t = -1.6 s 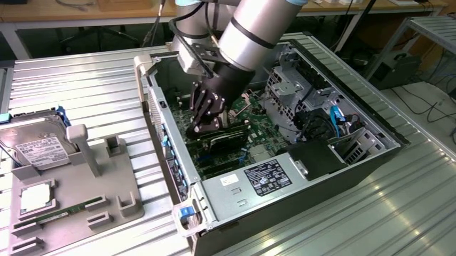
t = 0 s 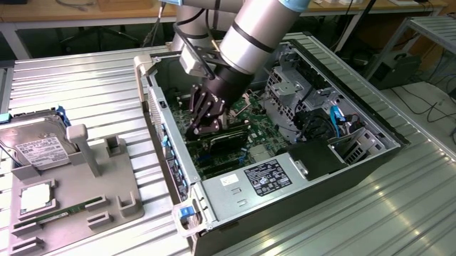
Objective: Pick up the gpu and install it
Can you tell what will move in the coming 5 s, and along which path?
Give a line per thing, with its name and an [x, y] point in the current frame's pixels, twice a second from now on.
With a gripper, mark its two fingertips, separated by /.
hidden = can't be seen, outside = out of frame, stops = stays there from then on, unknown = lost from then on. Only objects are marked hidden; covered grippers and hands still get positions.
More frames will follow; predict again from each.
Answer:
gripper: [189, 138]/[189, 138] [194, 138]/[194, 138] [197, 138]/[197, 138] [199, 138]/[199, 138] [202, 138]/[202, 138] [206, 139]/[206, 139] [209, 138]/[209, 138] [209, 138]/[209, 138] [208, 138]/[208, 139] stops

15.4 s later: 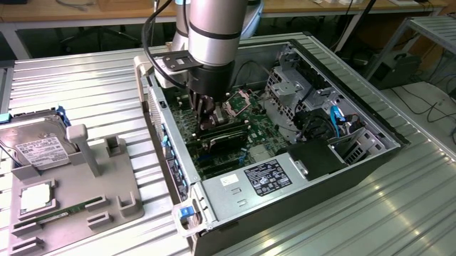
gripper: [202, 132]/[202, 132] [200, 133]/[200, 134] [200, 134]/[200, 135] [201, 136]/[201, 136] [202, 138]/[202, 139] [200, 140]/[200, 141] [199, 142]/[199, 142] [198, 143]/[198, 143] [199, 140]/[199, 140] [199, 136]/[199, 137] [198, 136]/[198, 136]

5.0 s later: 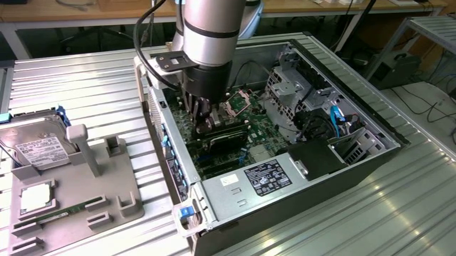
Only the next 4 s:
gripper: [198, 136]/[198, 136] [195, 136]/[195, 137] [189, 138]/[189, 138] [183, 138]/[183, 139] [184, 138]/[185, 138] [195, 136]/[195, 136] [200, 134]/[200, 134] [204, 133]/[204, 134] [210, 132]/[210, 133]

